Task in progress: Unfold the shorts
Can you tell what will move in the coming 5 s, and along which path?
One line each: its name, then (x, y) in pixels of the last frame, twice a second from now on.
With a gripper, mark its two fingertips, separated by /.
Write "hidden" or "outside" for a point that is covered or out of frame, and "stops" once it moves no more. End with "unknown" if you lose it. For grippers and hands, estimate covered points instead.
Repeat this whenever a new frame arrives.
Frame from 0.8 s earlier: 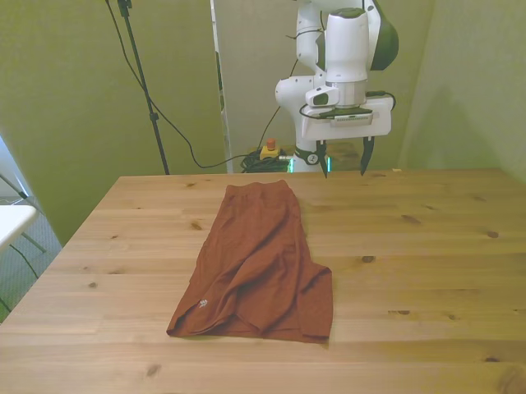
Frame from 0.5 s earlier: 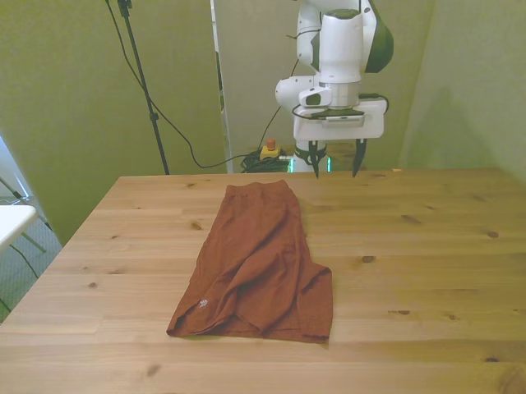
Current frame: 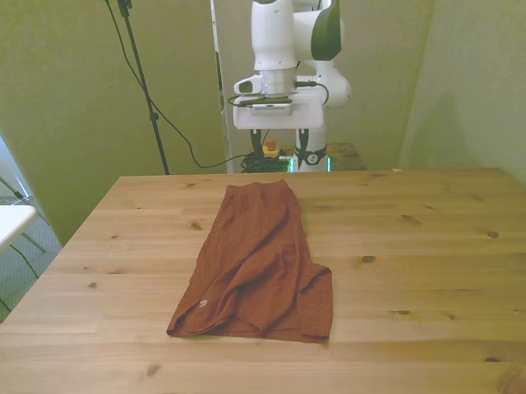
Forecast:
rust-brown shorts: (256, 269) (256, 269) (256, 269) (257, 269) (257, 269) (257, 269) (262, 268) (270, 266) (278, 264) stops
gripper: (266, 164)/(299, 165) (227, 178)/(254, 175) (218, 191)/(244, 185) (227, 193)/(253, 185) (233, 192)/(249, 187) (238, 190)/(242, 189) (249, 184)/(249, 184) (307, 182)/(307, 182) (365, 200)/(365, 199) (335, 205)/(352, 200) (231, 220)/(268, 221)

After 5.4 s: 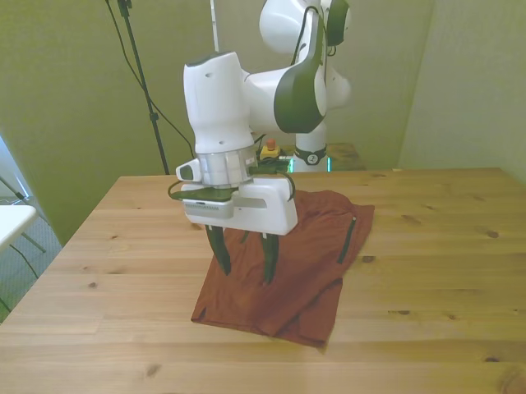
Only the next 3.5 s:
rust-brown shorts: (281, 263) (281, 263) (281, 263) (281, 263) (284, 264) (298, 270) (323, 276) (329, 278)
gripper: (233, 273)/(271, 282) (256, 291)/(295, 300) (258, 293)/(280, 299) (268, 296)/(273, 298) (304, 284)/(304, 284) (397, 283)/(397, 283) (460, 291)/(460, 291) (460, 294)/(472, 292)

